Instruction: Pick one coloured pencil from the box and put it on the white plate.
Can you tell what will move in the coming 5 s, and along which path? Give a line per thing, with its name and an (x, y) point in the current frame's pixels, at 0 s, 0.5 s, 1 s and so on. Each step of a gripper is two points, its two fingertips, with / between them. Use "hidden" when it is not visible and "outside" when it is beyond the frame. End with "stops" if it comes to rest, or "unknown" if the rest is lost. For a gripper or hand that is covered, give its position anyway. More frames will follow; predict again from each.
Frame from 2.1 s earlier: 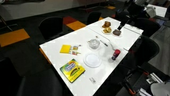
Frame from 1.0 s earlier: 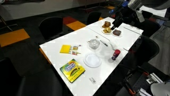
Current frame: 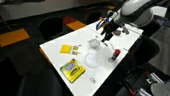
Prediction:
gripper: (102, 35)/(103, 41) (97, 38)/(96, 45) (92, 41)/(91, 47) (92, 46)/(91, 52) (90, 48)/(89, 53) (85, 45)/(85, 50) (83, 45)/(82, 51) (83, 45)/(82, 51) (83, 45)/(82, 51) (83, 46)/(81, 52) (81, 47)/(78, 52)

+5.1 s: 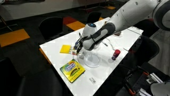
gripper: (81, 47)/(78, 52) (79, 48)/(75, 53) (78, 49)/(74, 54) (79, 50)/(75, 55) (80, 50)/(77, 56) (80, 51)/(78, 56) (80, 51)/(79, 54) (79, 52)/(79, 53) (78, 53)/(78, 53) (80, 54)/(79, 55) (80, 57)/(79, 58)

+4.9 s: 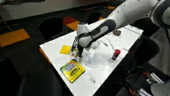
yellow coloured pencil: (74, 54) (75, 56) (76, 58) (78, 59) (81, 60) (85, 60) (86, 59) (87, 57) (91, 54) (100, 51) (103, 53)
small yellow pencil box: (69, 51) (68, 52) (67, 54) (66, 56) stops
large Crayola box: (73, 70) (72, 71) (72, 73) stops
white plate: (92, 60) (93, 60) (94, 60) (95, 60) (98, 59) (100, 58) stops
gripper: (80, 56)/(80, 56) (78, 62)/(77, 62) (78, 62)/(78, 63) (85, 61)/(85, 62) (91, 63)/(91, 63) (92, 61)/(92, 62) (88, 56)/(88, 56) (90, 53)/(90, 53) (98, 56)/(98, 57) (106, 53)/(106, 53) (108, 56)/(107, 57)

